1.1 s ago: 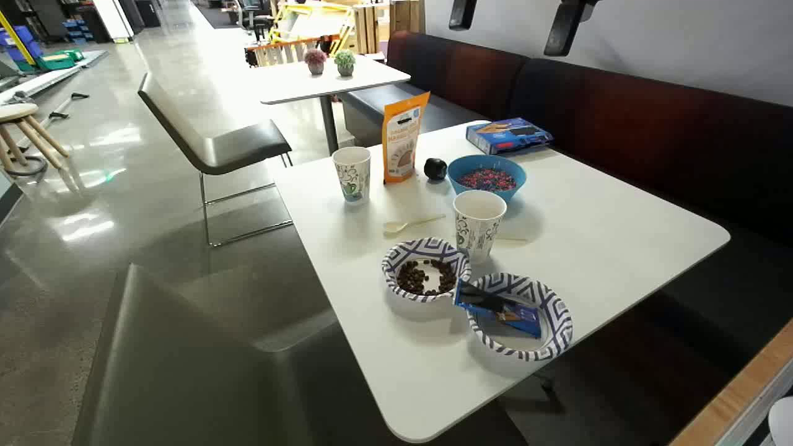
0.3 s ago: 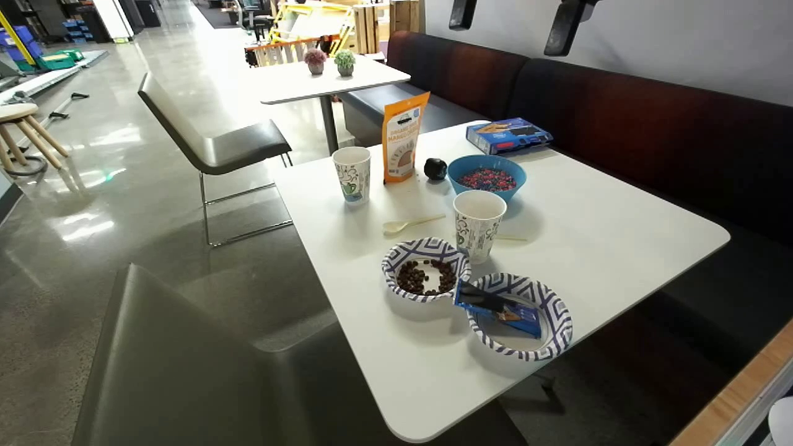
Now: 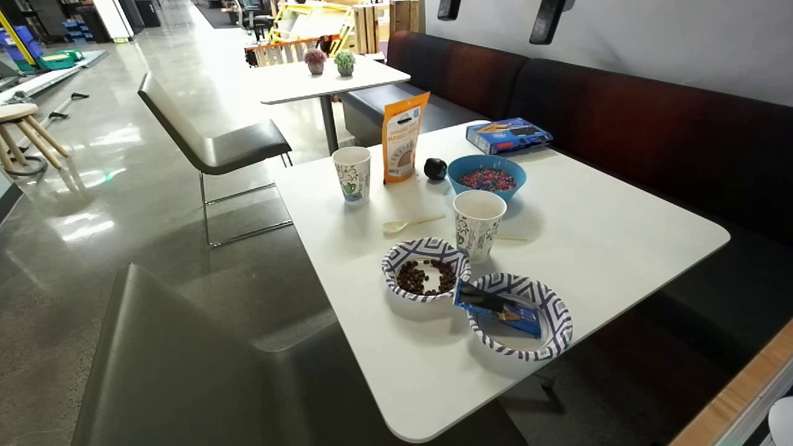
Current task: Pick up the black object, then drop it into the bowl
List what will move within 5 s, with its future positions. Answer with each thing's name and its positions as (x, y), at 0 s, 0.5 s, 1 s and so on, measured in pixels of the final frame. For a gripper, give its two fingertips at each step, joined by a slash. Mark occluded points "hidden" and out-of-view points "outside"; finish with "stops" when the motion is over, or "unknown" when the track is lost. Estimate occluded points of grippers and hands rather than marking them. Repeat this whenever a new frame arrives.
small round black object: (435, 168) (435, 168) (435, 168) (435, 168) (435, 168) (435, 168) (435, 168) (435, 168) (435, 168) (442, 161) (457, 144)
gripper: (538, 45)/(454, 25) (491, 31)/(421, 13) (481, 63)/(434, 55) (484, 92)/(451, 98) (468, 109)/(440, 120) (459, 113)/(432, 125) (459, 116)/(432, 127) (456, 141)/(433, 153) (447, 156)/(429, 167) (439, 161)/(431, 166) (445, 138)/(436, 142)

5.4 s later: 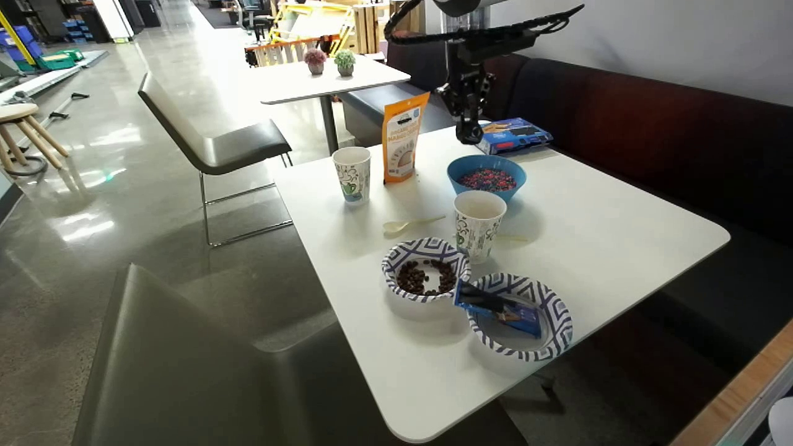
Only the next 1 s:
small round black object: (468, 131) (496, 152) (501, 178)
gripper: (473, 125)/(462, 130) (506, 143)/(488, 150) (515, 115)/(478, 128)

